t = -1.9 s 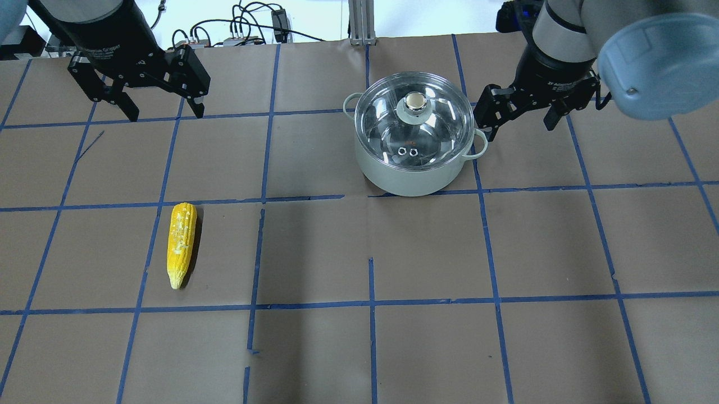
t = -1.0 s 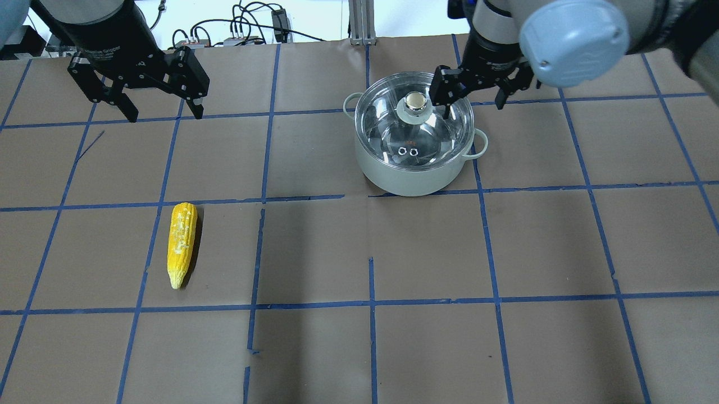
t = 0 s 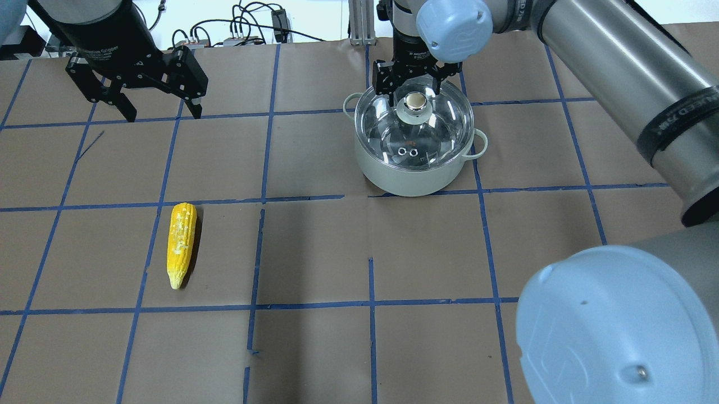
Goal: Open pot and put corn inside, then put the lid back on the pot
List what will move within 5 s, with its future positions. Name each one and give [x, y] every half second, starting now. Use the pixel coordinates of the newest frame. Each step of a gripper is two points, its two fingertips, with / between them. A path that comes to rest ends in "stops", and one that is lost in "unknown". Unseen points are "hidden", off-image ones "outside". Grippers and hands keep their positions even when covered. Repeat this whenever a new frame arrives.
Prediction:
glass pot lid: [413, 120] [414, 120] [420, 120] [470, 126] [521, 132] [529, 136] stops
yellow corn cob: [181, 245] [181, 245] [181, 245] [181, 245] [181, 245] [181, 245] [181, 245] [181, 245] [181, 245] [179, 245] [185, 227]
robot's left gripper: [137, 118]/[197, 115] [137, 118]/[197, 115] [136, 118]/[196, 114] [136, 118]/[196, 114] [137, 122]/[197, 119] [139, 139]/[194, 139] [137, 181]/[183, 182] [156, 218]/[196, 219] [161, 231]/[196, 230] [173, 234]/[190, 234] [181, 212]/[193, 212]
robot's right gripper: [392, 104]/[434, 94] [397, 111]/[430, 103] [408, 109]/[431, 103] [442, 92]/[468, 87] [511, 113]/[541, 106] [521, 128]/[552, 121] [518, 127]/[549, 121] stops

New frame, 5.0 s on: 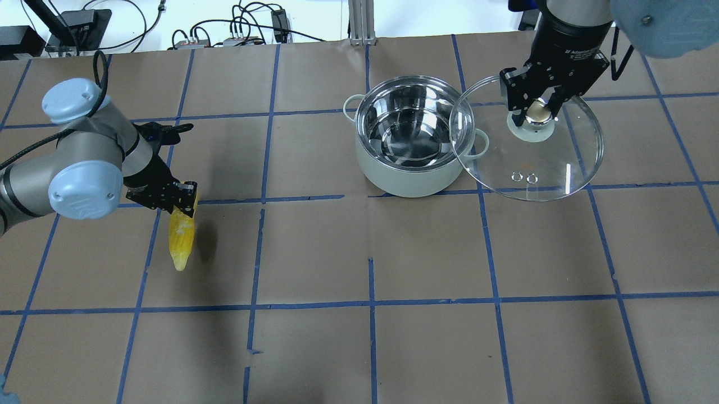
glass pot lid: [527, 136] [535, 136] [561, 135] [577, 134] [585, 137] [589, 141] [569, 137] [502, 131] [427, 127] [416, 128] [409, 127]
yellow corn cob: [182, 229] [238, 194] [306, 150] [376, 117] [399, 119] [400, 132] stops
robot's left gripper: [180, 214]/[191, 213] [231, 175]/[243, 174] [301, 129]/[314, 128] [366, 99]/[378, 97] [388, 103]/[400, 101] [383, 118]/[414, 114] [367, 102]/[409, 97] [286, 80]/[332, 81] [197, 101]/[249, 102] [159, 100]/[217, 100] [135, 101]/[195, 99]
robot's right gripper: [517, 124]/[546, 118] [524, 124]/[553, 119] [553, 121]/[582, 117] [569, 121]/[598, 117] [578, 125]/[607, 121] [582, 127]/[611, 124] [573, 125]/[602, 121] [486, 122]/[513, 116] [408, 117]/[431, 109] [397, 121]/[419, 112] [399, 118]/[420, 110]

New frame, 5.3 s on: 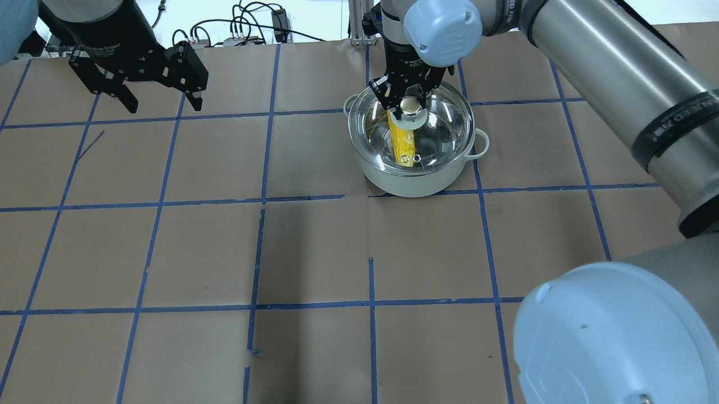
robot's left gripper: [138, 108]/[197, 106] [142, 115]/[200, 113] [146, 119]/[203, 117] stops
robot's right gripper: [399, 118]/[420, 109] [402, 115]/[423, 106] [406, 113]/[427, 104] [405, 112]/[426, 103] [403, 111]/[424, 102] [404, 112]/[425, 103] [404, 112]/[425, 103] [401, 111]/[428, 99] [403, 104]/[443, 87] [449, 100]/[497, 83] [502, 126]/[558, 111]

